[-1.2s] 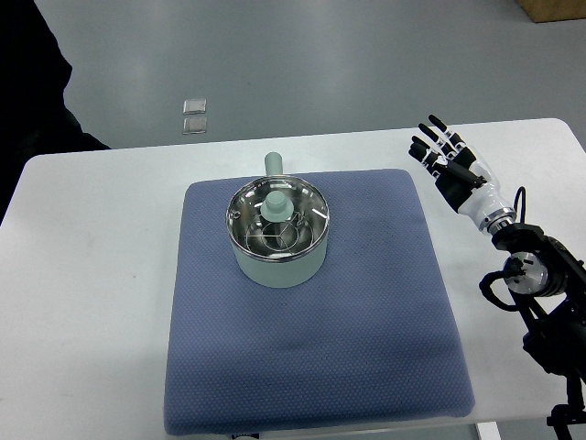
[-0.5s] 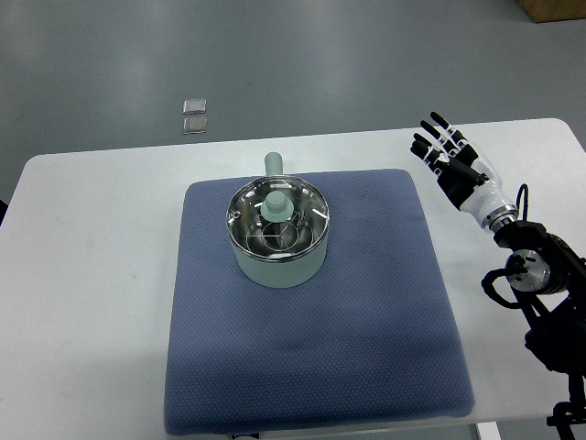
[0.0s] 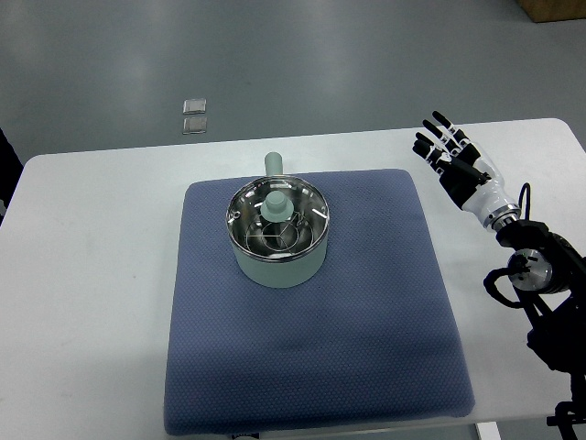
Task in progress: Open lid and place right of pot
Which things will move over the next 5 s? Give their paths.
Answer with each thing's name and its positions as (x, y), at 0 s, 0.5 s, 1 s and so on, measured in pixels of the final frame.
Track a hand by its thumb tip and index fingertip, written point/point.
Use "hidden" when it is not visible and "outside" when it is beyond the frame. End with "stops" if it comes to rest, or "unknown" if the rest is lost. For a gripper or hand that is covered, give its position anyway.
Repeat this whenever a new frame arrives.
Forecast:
black and white robot hand: (438, 162)/(435, 113) (439, 152)/(436, 101) (394, 116)/(395, 49) (333, 126)/(290, 43) (305, 163)/(240, 104) (285, 204)/(205, 178) (279, 201)/(230, 189) (281, 202)/(243, 194) (285, 205)/(253, 197) (287, 206)/(259, 199) (288, 206)/(260, 199)

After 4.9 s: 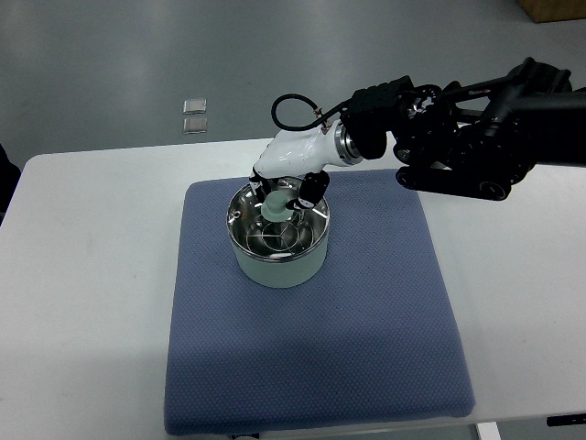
glass lid with green knob: (277, 217) (277, 217) (278, 218) (279, 218) (282, 216) (298, 178) (376, 166) (377, 199) (378, 233) (378, 247) (377, 247)
black and white robot hand: (288, 206)/(260, 199) (288, 206)/(261, 199) (288, 207)/(262, 201) (287, 209)/(264, 204) (291, 206)/(267, 202) (309, 167)/(284, 163) (389, 156)/(365, 149) (389, 190)/(366, 183) (389, 225)/(368, 217) (392, 231)/(364, 208) (397, 218)/(356, 170)

